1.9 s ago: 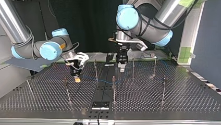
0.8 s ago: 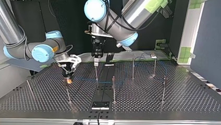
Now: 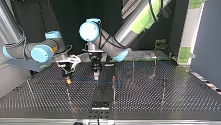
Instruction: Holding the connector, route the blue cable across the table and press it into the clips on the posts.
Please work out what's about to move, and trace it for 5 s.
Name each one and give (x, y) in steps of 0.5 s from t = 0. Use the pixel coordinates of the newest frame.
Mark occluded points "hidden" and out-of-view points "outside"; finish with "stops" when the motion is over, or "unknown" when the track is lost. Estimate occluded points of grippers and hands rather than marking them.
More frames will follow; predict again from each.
blue cable: (130, 71) (130, 71) (128, 74) (128, 74) (128, 74) (128, 72) (128, 70) (128, 69) (127, 68) stops
small cable connector: (71, 78) (71, 78) (67, 80) (66, 81) (66, 81) (68, 78) (70, 72) (72, 69) (74, 65) (76, 61) (76, 61)
robot's left gripper: (97, 77) (99, 88) (101, 92) (100, 92) (99, 89) (102, 81) (101, 77) (101, 69) (102, 59) (102, 56) (101, 60)
robot's right gripper: (71, 79) (71, 79) (67, 80) (65, 81) (66, 81) (67, 79) (70, 71) (72, 69) (75, 65) (76, 61) (75, 62)

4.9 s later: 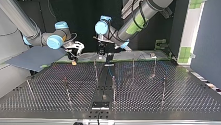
small cable connector: (76, 61) (75, 63) (71, 65) (67, 68) (66, 69) stops
robot's left gripper: (100, 59) (103, 65) (104, 71) (108, 73) (107, 70) (99, 64) (88, 55) (86, 52) (83, 53) (81, 60) (83, 67)
robot's right gripper: (75, 61) (74, 63) (70, 66) (66, 69) stops

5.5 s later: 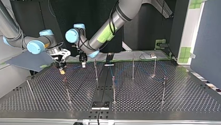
blue cable: (123, 68) (123, 69) (123, 69) (122, 70) (119, 71) (119, 72) (118, 72) stops
small cable connector: (65, 69) (64, 71) (65, 71) (61, 75) (53, 79) (51, 80) (50, 80) (50, 81) (51, 81) stops
robot's left gripper: (84, 65) (84, 66) (85, 67) (82, 68) (78, 69) (77, 72) (75, 73) (78, 79) (80, 85) (80, 87) (78, 84)
robot's right gripper: (65, 70) (64, 72) (65, 72) (60, 77) (53, 80) (51, 82) (48, 83) (49, 83) (51, 83) stops

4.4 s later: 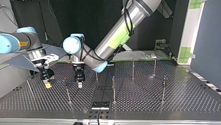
robot's left gripper: (80, 87) (78, 84) (79, 81) (73, 74) (69, 66) (69, 67) (78, 68) (87, 58) (92, 51) (101, 52) (112, 54)

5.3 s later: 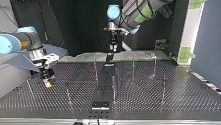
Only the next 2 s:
robot's left gripper: (113, 50) (115, 44) (117, 40) stops

